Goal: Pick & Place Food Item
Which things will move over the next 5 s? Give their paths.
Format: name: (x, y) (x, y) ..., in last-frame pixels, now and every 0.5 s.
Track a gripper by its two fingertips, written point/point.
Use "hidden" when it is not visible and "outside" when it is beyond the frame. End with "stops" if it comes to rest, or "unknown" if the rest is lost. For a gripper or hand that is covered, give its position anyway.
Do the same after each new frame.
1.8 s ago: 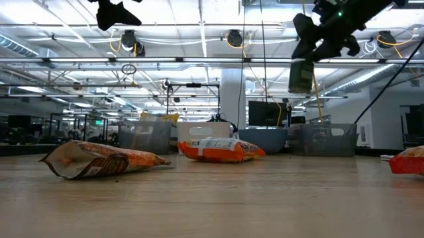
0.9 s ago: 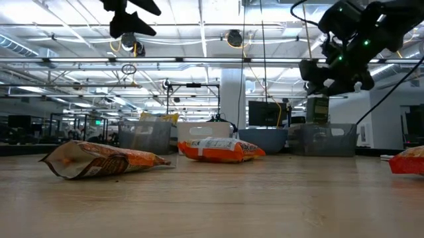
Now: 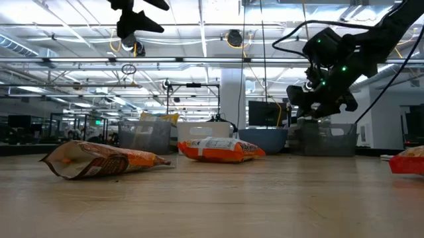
robot's left gripper: (165, 31)/(169, 9) (165, 31)/(169, 10) (164, 31)/(169, 10) (164, 31)/(169, 10) (164, 31)/(169, 10) (163, 27)/(166, 6) (147, 2)/outside outside stops
robot's right gripper: (299, 116)/(312, 117) (297, 120)/(310, 121) (297, 121)/(310, 122) (296, 121)/(311, 122) (293, 118)/(310, 120) (292, 96)/(307, 98) (280, 30)/(287, 45) (268, 4)/(267, 30) outside/(259, 15) outside/(261, 14) outside/(252, 13)

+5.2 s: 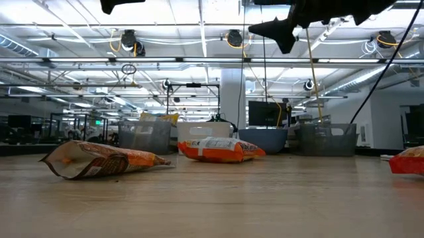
robot's left gripper: outside outside outside (143, 28)/(145, 7) (152, 57)/(156, 36) (149, 111)/(155, 92) (149, 133)/(160, 112) (163, 137)/(177, 116) (171, 143)/(185, 122) (181, 151)/(197, 129) (180, 152)/(195, 132)
robot's right gripper: (253, 2)/(249, 28) (236, 22)/(237, 50) (233, 31)/(237, 56) (232, 33)/(237, 57) (239, 38)/(242, 62) (245, 57)/(249, 76) (273, 57)/(278, 76) (283, 56)/(287, 78) stops

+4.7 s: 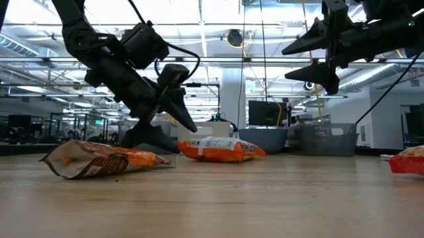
orange Maruchan ramen packet: (220, 149) (220, 149) (220, 149) (220, 149) (224, 141) (233, 122) (242, 89) (250, 53) (253, 40) (251, 37) (251, 35)
robot's left gripper: (182, 150)/(197, 129) (183, 149)/(193, 135) (186, 146)/(192, 137) (184, 147)/(189, 140) (191, 137)/(192, 137) (219, 87)/(219, 87) (232, 51)/(232, 51) (249, 7)/(249, 7) (250, 0)/(250, 0) (250, 1)/(250, 1) outside
robot's right gripper: (281, 55)/(285, 77) (281, 55)/(285, 77) (281, 55)/(285, 77) (281, 55)/(285, 77) (281, 55)/(285, 77) (282, 55)/(285, 77) (278, 25)/(279, 47) (272, 8)/(283, 14) (269, 8)/(281, 12) (270, 10)/(277, 13) (272, 11)/(275, 12)

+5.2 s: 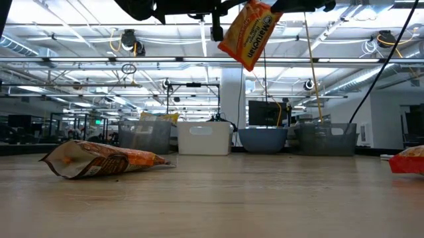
orange Maruchan ramen packet: (250, 34) (249, 32) (256, 31) (265, 30) (263, 22) (262, 13) (262, 5) (261, 1) stops
robot's right gripper: (272, 11)/(275, 12) (274, 12)/(274, 12) (273, 5)/(273, 5) outside outside outside outside outside stops

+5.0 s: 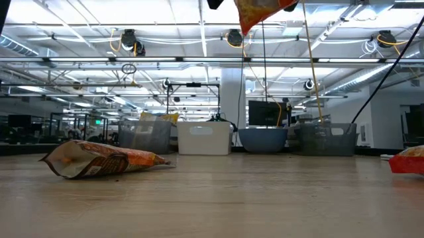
orange Maruchan ramen packet: (261, 0) (241, 6) (221, 13) (196, 40) (170, 68) (156, 92) (150, 97) (151, 110) (152, 120) (152, 127) (152, 129)
robot's left gripper: outside outside outside outside (158, 36)/(158, 36) (155, 67)/(155, 67) (150, 73)/(150, 72) (154, 86)/(154, 86) (155, 96)/(155, 96) (157, 103)/(157, 103) (156, 106)/(156, 105)
robot's right gripper: outside outside outside outside/(253, 5) (256, 14)/(258, 34) (257, 29)/(261, 47) (258, 37)/(261, 54) (258, 40)/(262, 57) stops

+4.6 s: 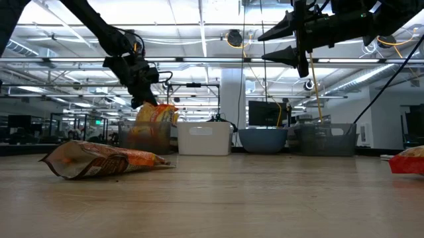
robot's left gripper: (157, 103)/(157, 103) (157, 106)/(157, 105) (160, 107)/(161, 105) (159, 109)/(162, 104) (172, 85)/(175, 81) (193, 65)/(196, 59) (184, 24)/(184, 16) outside outside outside outside
robot's right gripper: (258, 41)/(262, 57) (258, 42)/(262, 59) (258, 43)/(262, 59) (258, 43)/(262, 59) (258, 42)/(262, 58) (258, 42)/(262, 58) (258, 37)/(261, 53) (259, 22)/(260, 39) outside/(281, 10) (385, 21)/(373, 29) outside/(414, 46)

